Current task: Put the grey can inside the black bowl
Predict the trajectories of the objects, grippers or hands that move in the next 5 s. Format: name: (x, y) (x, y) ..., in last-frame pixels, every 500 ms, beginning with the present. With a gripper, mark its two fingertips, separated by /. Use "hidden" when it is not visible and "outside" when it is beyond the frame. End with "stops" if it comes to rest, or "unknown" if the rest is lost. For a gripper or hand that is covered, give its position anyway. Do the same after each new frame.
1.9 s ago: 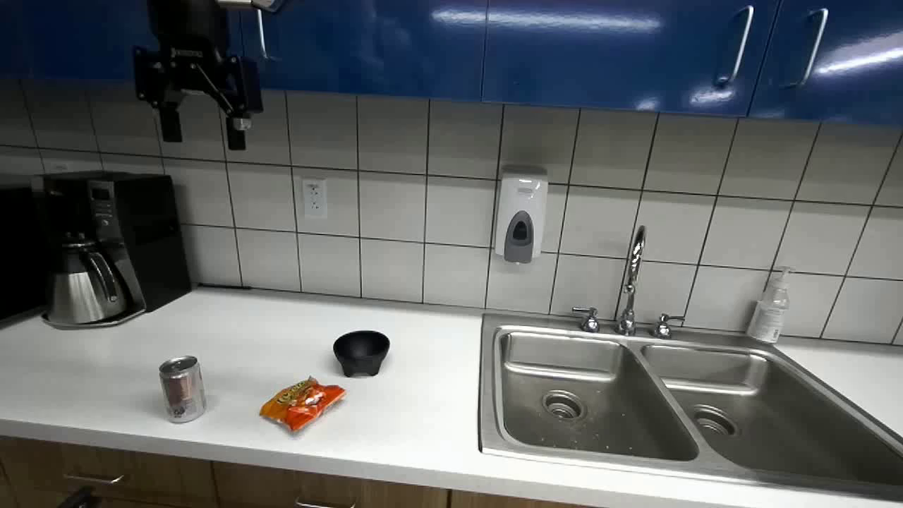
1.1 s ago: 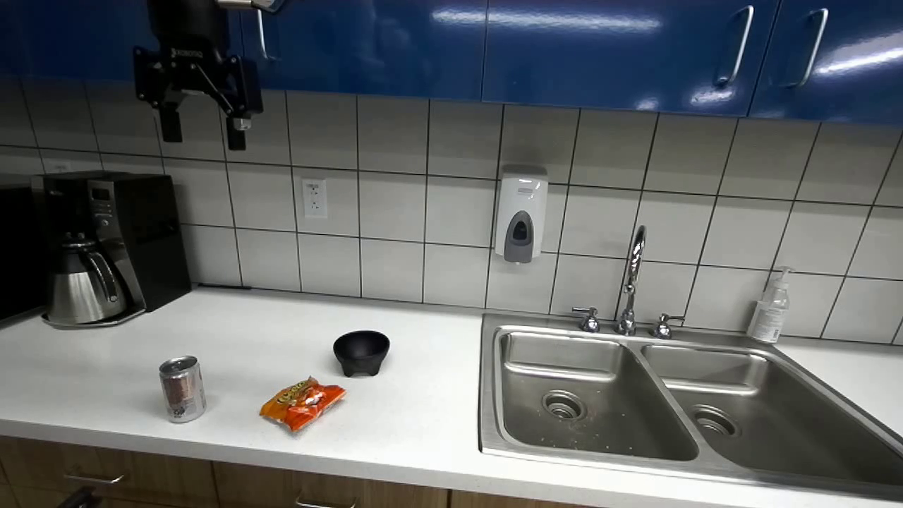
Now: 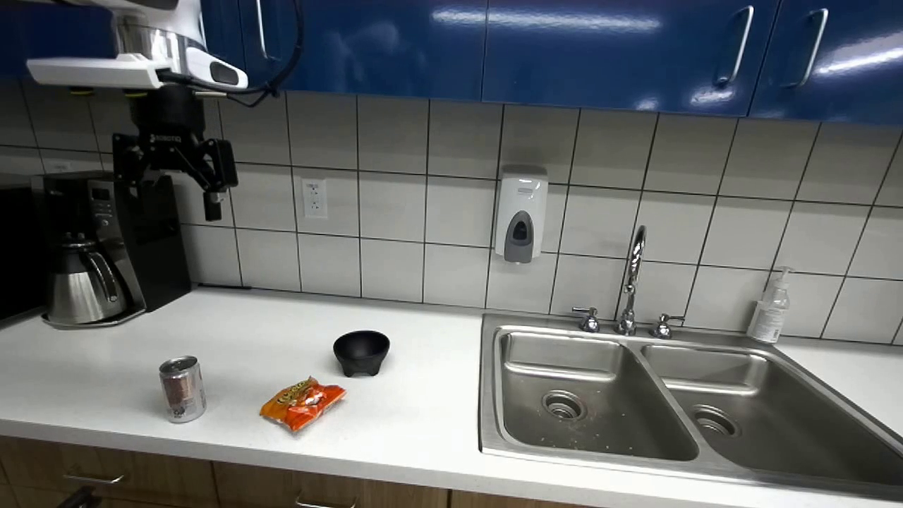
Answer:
gripper: (216, 219)/(154, 216) (199, 257)/(139, 255) (192, 288)/(135, 287) (193, 321)/(136, 323) (193, 349)/(137, 353) (187, 367)/(132, 371) (196, 371)/(144, 374) (198, 373)/(149, 376) (203, 375)/(156, 379) stops

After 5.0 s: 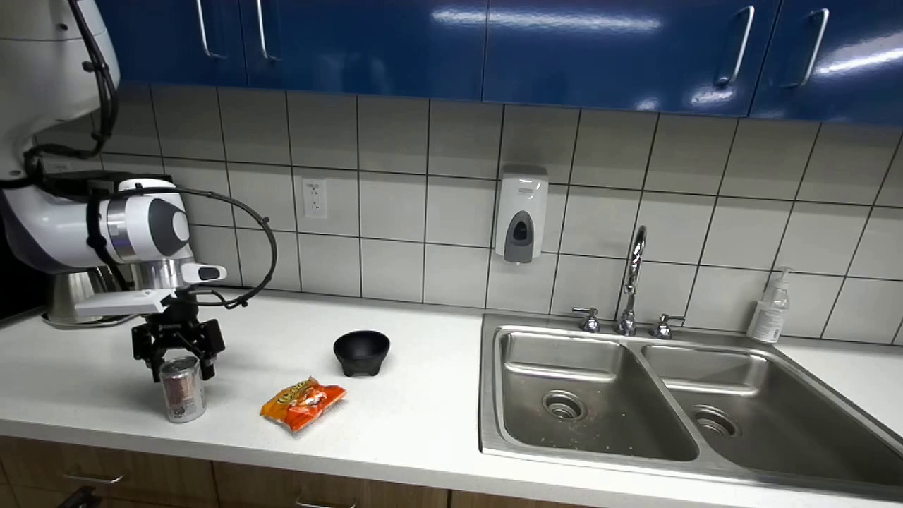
grey can: (182, 389) (182, 389) (182, 389) (179, 389) (198, 366) (229, 335) (275, 332) (309, 324) (338, 322) (359, 332) (360, 339)
gripper: (209, 377)/(163, 380) (209, 378)/(162, 381) (206, 381)/(159, 385) (200, 387)/(168, 390) (217, 369)/(186, 370) (246, 329)/(217, 329) (293, 333)/(267, 332) (328, 327)/(304, 327) (352, 320)/(330, 320) (373, 332)/(352, 332) (372, 343)/(351, 343)

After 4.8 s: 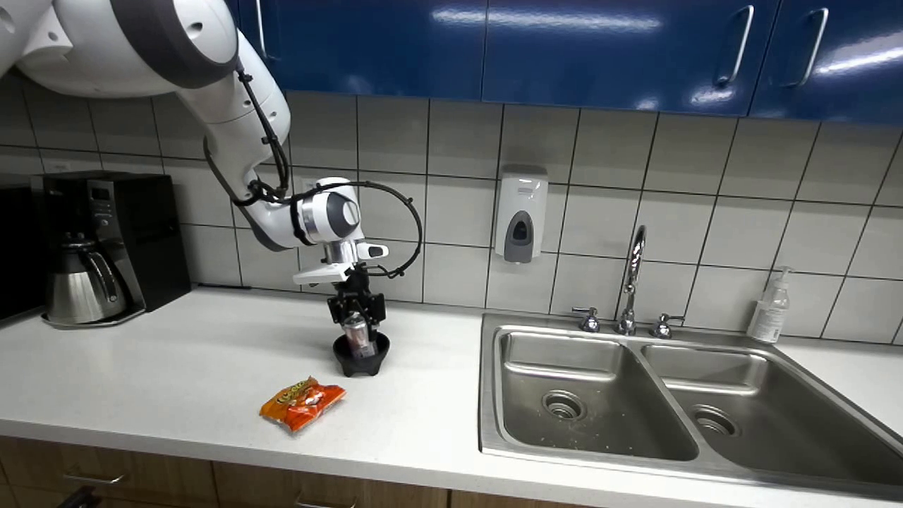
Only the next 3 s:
gripper: (374, 341)/(353, 341) (373, 342)/(349, 342) (377, 333)/(346, 334) (377, 318)/(344, 319) (350, 325)/(314, 326) (315, 353)/(277, 355) (303, 361)/(264, 362)

